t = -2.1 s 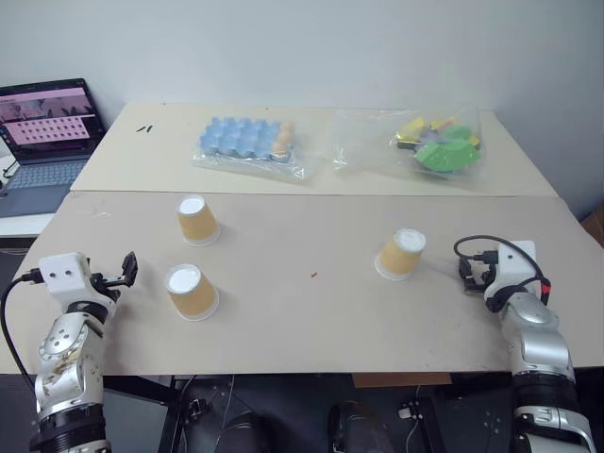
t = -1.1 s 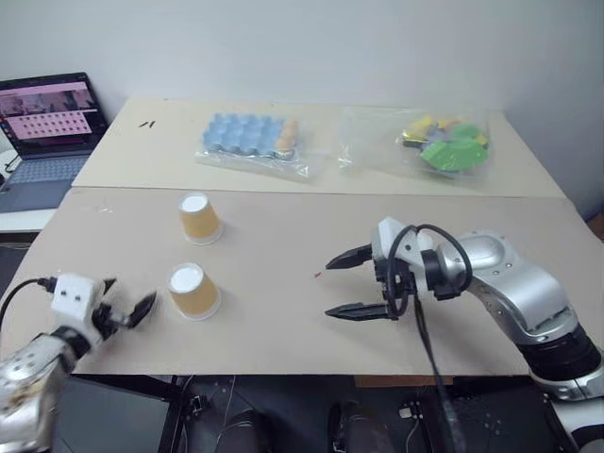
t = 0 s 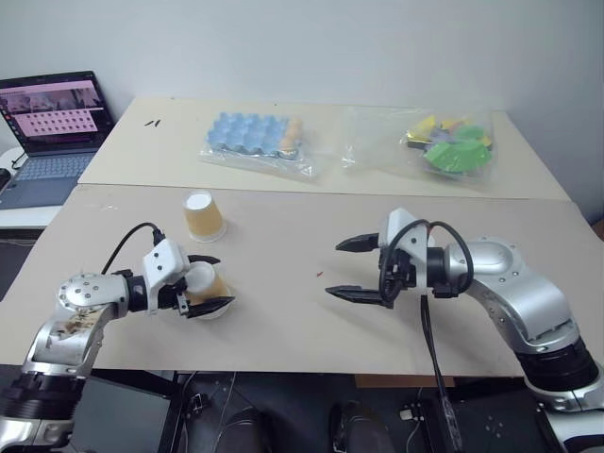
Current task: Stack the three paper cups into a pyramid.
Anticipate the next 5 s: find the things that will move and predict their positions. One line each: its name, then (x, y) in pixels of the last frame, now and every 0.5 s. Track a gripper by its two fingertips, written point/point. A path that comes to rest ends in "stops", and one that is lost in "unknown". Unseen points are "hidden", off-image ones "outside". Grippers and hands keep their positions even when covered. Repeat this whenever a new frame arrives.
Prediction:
tan paper cup: (207, 290) (217, 280) (313, 269) (313, 269) (310, 267) (313, 266) (313, 266) (313, 266) (319, 268) (325, 270) (328, 270)
tan paper cup: (207, 216) (207, 216) (207, 216) (207, 216) (209, 215) (213, 214) (215, 214) (240, 225) (276, 255) (282, 268) (287, 271)
left gripper: (235, 298)/(221, 260) (244, 278)/(233, 253) (341, 274)/(334, 246) (331, 270)/(321, 231) (269, 245)/(245, 216) (218, 228)/(180, 223) (234, 211)/(199, 205) (258, 218)/(230, 205) (296, 257)/(273, 231) (293, 269)/(276, 235) (279, 265)/(270, 224)
right gripper: (325, 290)/(335, 248) (326, 287)/(337, 245) (325, 277)/(338, 239) (325, 270)/(340, 233) (322, 267)/(338, 231) (324, 269)/(340, 233) (329, 270)/(346, 235) (331, 271)/(349, 236) (333, 273)/(351, 239) (357, 261)/(379, 228) (396, 240)/(421, 206)

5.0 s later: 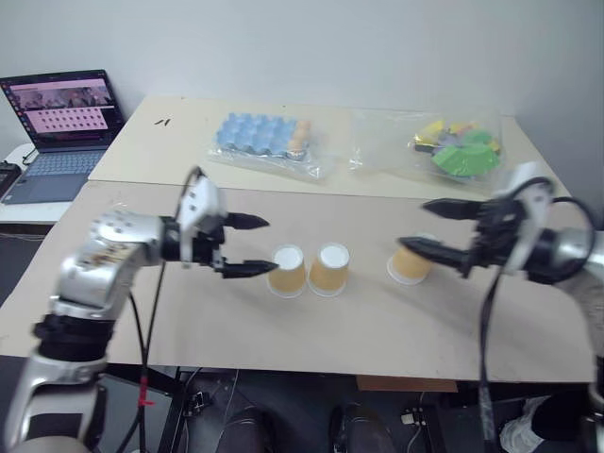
left gripper: (279, 265)/(270, 224) (282, 256)/(268, 211) (283, 249)/(266, 205) (284, 248)/(268, 204) (285, 246)/(268, 203) (284, 246)/(267, 203) (284, 245)/(267, 203) (283, 244)/(266, 201) (282, 243)/(264, 202) stops
right gripper: (396, 240)/(421, 206) (427, 283)/(449, 258) (389, 249)/(412, 225) (397, 242)/(412, 227) (407, 236)/(420, 227) (416, 237)/(438, 222) (420, 244)/(447, 226) (412, 242)/(438, 224) (413, 247)/(437, 229) (433, 271)/(460, 255) (430, 274)/(458, 258)

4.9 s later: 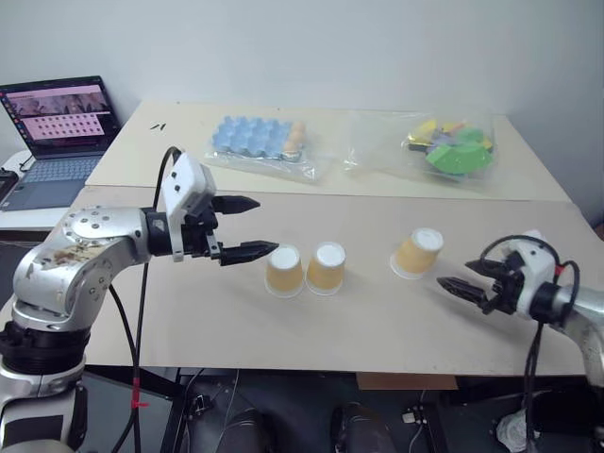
tan paper cup: (417, 254) (419, 254) (419, 253) (381, 243) (343, 233) (321, 232) (316, 233) (311, 233) stops
left gripper: (279, 245)/(261, 204) (278, 241)/(259, 200) (277, 243)/(257, 202) (269, 244)/(246, 206) (260, 246)/(236, 210) (257, 247)/(232, 211) (257, 245)/(233, 209) (258, 244)/(233, 208) (250, 240)/(223, 206) (207, 221)/(169, 204) (148, 210)/(107, 213)
right gripper: (437, 279)/(464, 264) (404, 252)/(435, 232) (405, 246)/(431, 231) (368, 242)/(387, 217) (332, 238)/(343, 202) (310, 240)/(319, 199) (305, 241)/(314, 200) (300, 241)/(310, 201) (323, 206)/(328, 173) (420, 93)/(446, 80) (428, 216)/(464, 210)

